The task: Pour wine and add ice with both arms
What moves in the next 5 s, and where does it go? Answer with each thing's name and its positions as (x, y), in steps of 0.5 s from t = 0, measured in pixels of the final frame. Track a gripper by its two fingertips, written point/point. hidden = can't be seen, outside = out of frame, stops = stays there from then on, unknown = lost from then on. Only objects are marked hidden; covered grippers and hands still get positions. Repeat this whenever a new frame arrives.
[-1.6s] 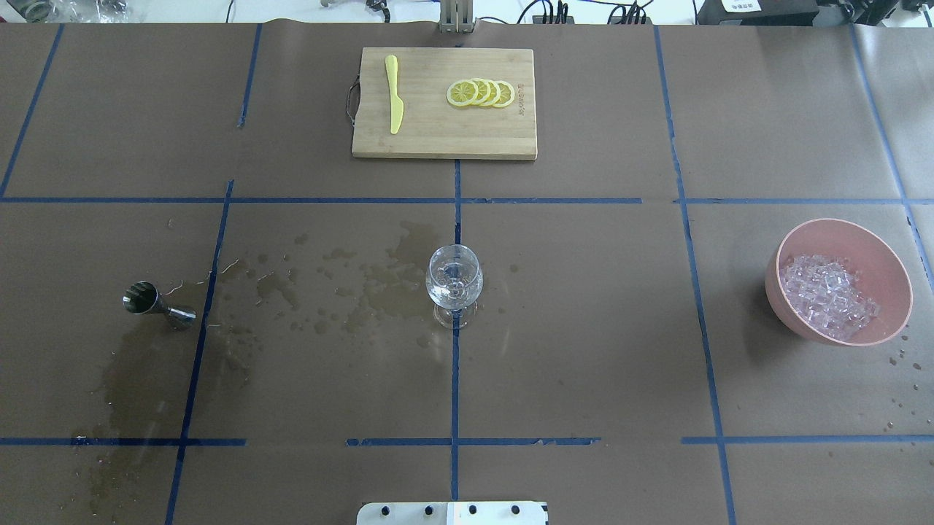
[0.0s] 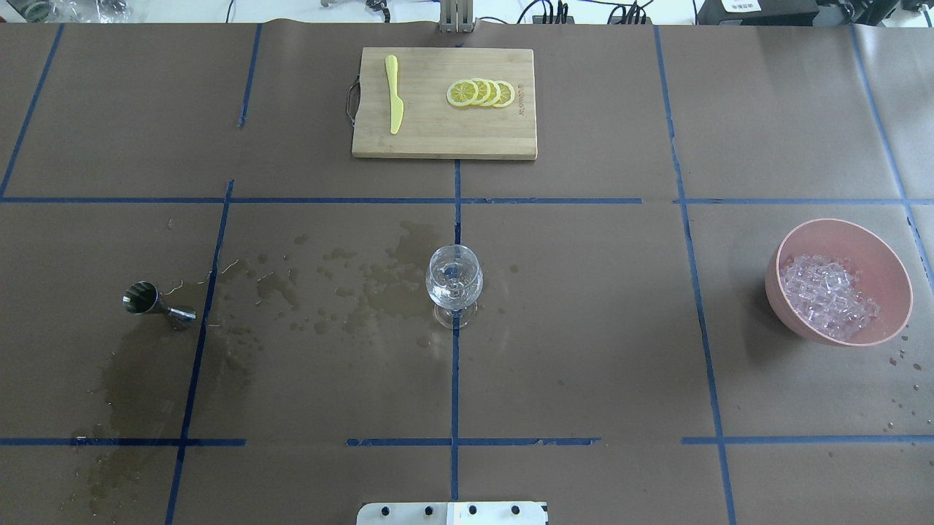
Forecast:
robot's left gripper: outside outside (33, 180)/(70, 202) (105, 246)/(156, 267) (111, 302)/(169, 313) (115, 332)/(175, 335) (114, 337)/(173, 338) (158, 333)/(210, 333) (146, 319)/(200, 318) (135, 312)/(193, 311) (127, 296)/(184, 294)

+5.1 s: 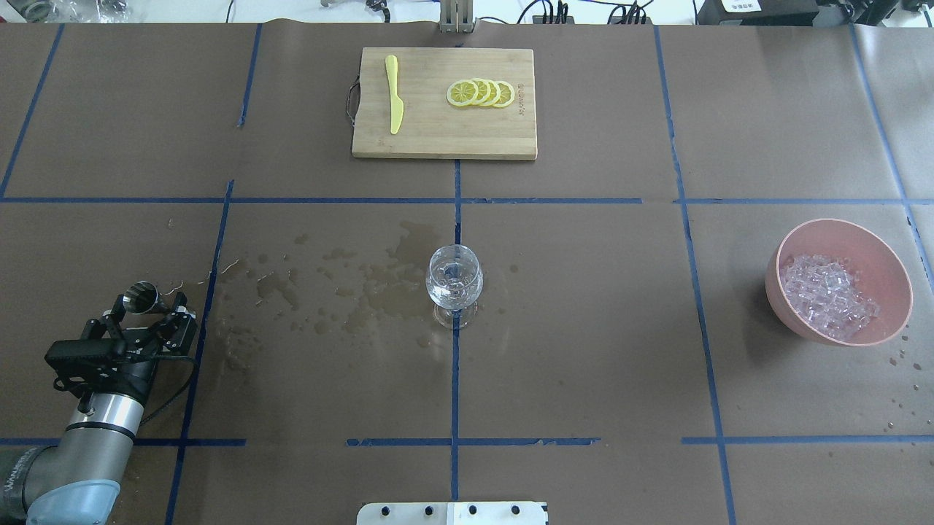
steel double-ended jigger: (158, 303) (155, 303) (152, 303) (148, 297) (152, 278) (203, 256) (276, 244) (339, 241) (378, 242) (396, 241) (396, 238)
robot's left gripper: (127, 295)/(183, 292) (136, 291)/(184, 289) (150, 289)/(180, 287) (162, 282)/(175, 283) (160, 258)/(173, 260) (206, 231)/(221, 234) (275, 216)/(291, 222) (337, 212)/(352, 218) (374, 214)/(387, 222) (385, 215)/(397, 224) (391, 210)/(399, 220)

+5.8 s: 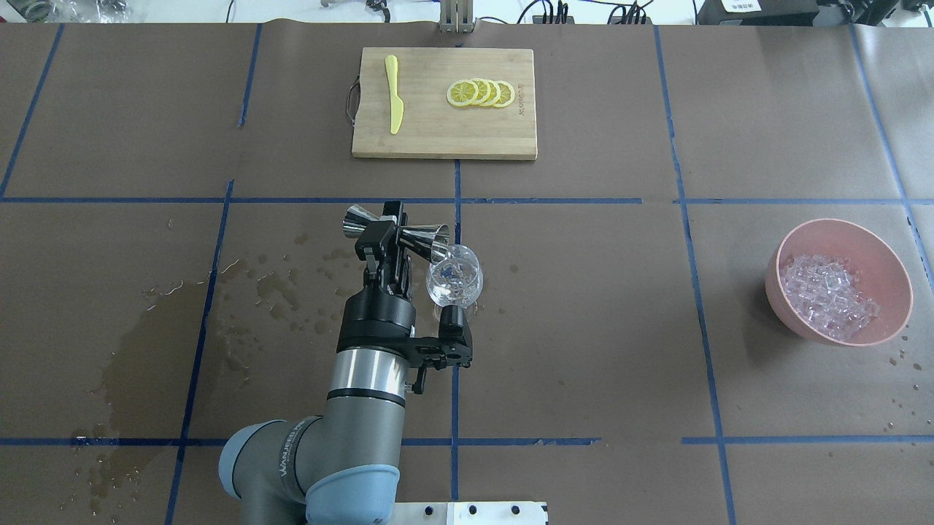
steel double-ended jigger: (397, 233) (390, 228) (396, 222) (369, 209) (265, 221) (142, 243) (70, 250) (66, 261) (63, 283) (61, 307) hidden
robot's left gripper: (394, 198)/(398, 207) (388, 190)/(390, 199) (398, 184)/(396, 193) (378, 167)/(380, 176) (274, 183)/(283, 191) (139, 208)/(151, 216) (59, 214)/(74, 221) (81, 226)/(101, 233) (128, 249)/(146, 254) (95, 274)/(111, 280) outside/(2, 279)

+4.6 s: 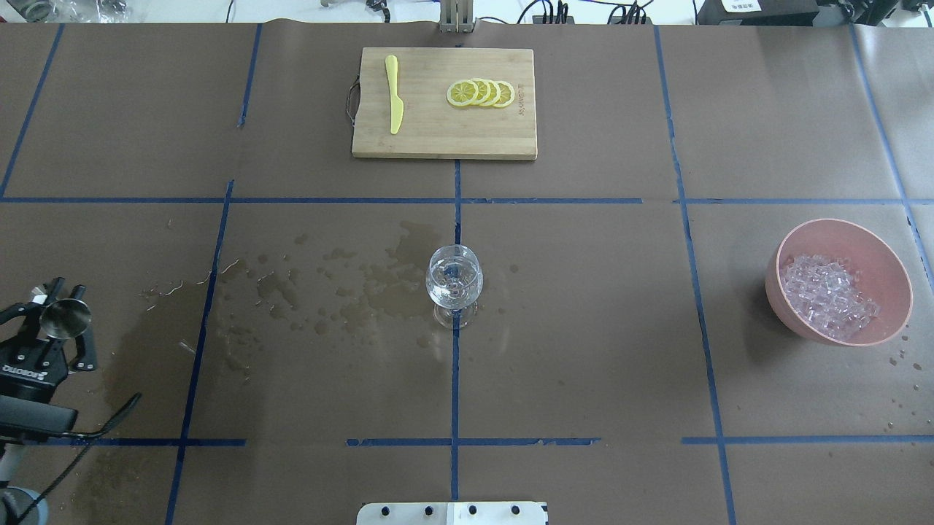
steel double-ended jigger: (60, 314) hidden hidden hidden hidden (46, 441) (81, 469) (94, 469) (90, 442) (86, 418) (81, 409)
robot's left gripper: (69, 275)/(86, 281) outside outside outside (1, 347)/(16, 353) (42, 400)/(57, 406) (101, 447)/(116, 453) (115, 451)/(131, 456) (110, 420)/(125, 423) (107, 398)/(121, 399) (101, 389)/(115, 388)

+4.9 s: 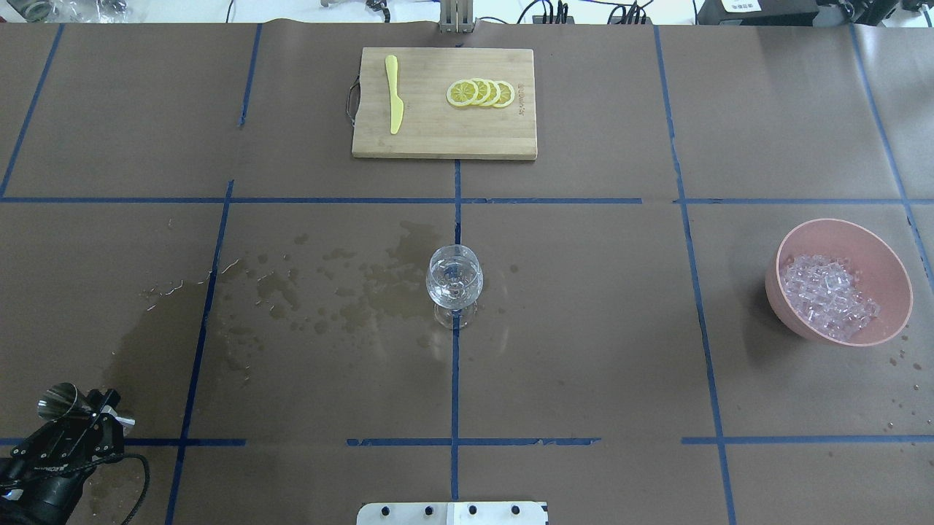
steel double-ended jigger: (82, 410) (78, 406) (86, 410) (97, 415) (102, 420) (110, 426) (115, 426) (110, 427) stops
robot's left gripper: (102, 390)/(116, 389) (99, 386)/(112, 385) (112, 391)/(125, 390) (115, 393)/(128, 393) (115, 396)/(135, 395) (95, 405)/(156, 403) (95, 405)/(160, 406) (88, 402)/(154, 404) (72, 398)/(139, 399) (47, 374)/(116, 373) (27, 346)/(97, 339)

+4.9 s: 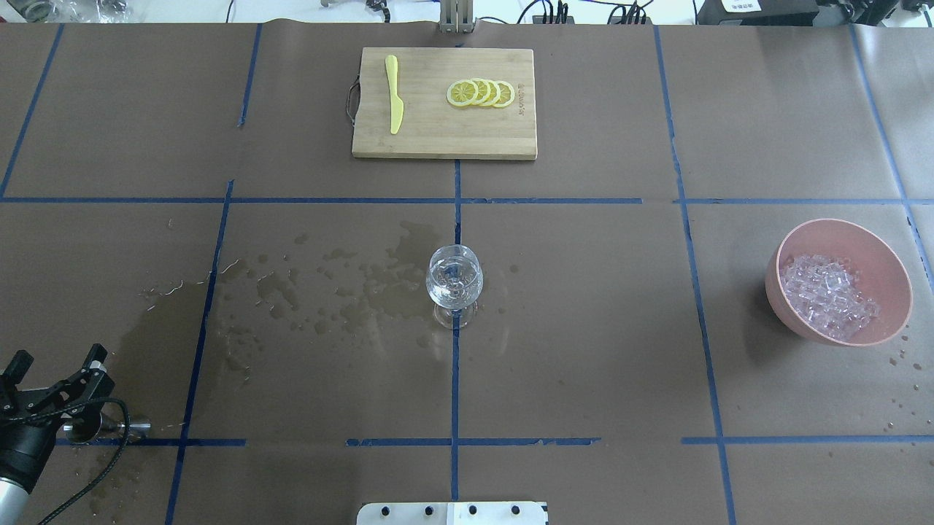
robot's left gripper: (30, 350)/(100, 344) (38, 326)/(106, 314) (78, 290)/(151, 272) (56, 214)/(131, 184) outside/(15, 20) outside outside outside outside outside outside

